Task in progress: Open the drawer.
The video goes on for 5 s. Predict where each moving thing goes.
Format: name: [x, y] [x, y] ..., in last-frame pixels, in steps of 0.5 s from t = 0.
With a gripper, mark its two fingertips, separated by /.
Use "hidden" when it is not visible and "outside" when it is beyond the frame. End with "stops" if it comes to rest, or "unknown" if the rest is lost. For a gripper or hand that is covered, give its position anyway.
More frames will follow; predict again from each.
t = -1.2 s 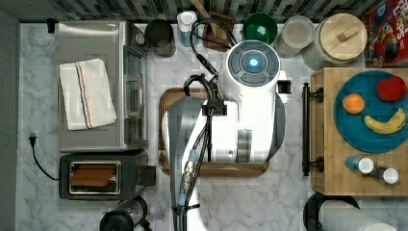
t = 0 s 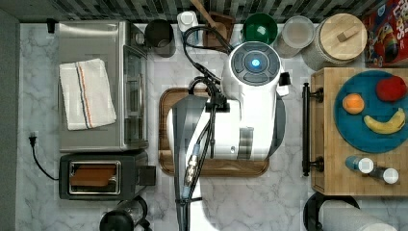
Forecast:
gripper: [251, 113]/[224, 96] [253, 112]/[223, 100] [266, 71]/[234, 74] [314, 97]/[285, 97] [329, 125]/[301, 123] [317, 113]/[289, 113] [313, 108]/[285, 109] [314, 105]/[286, 107] [320, 109]/[293, 109] [322, 115]/[295, 114] [317, 123]/[290, 121]

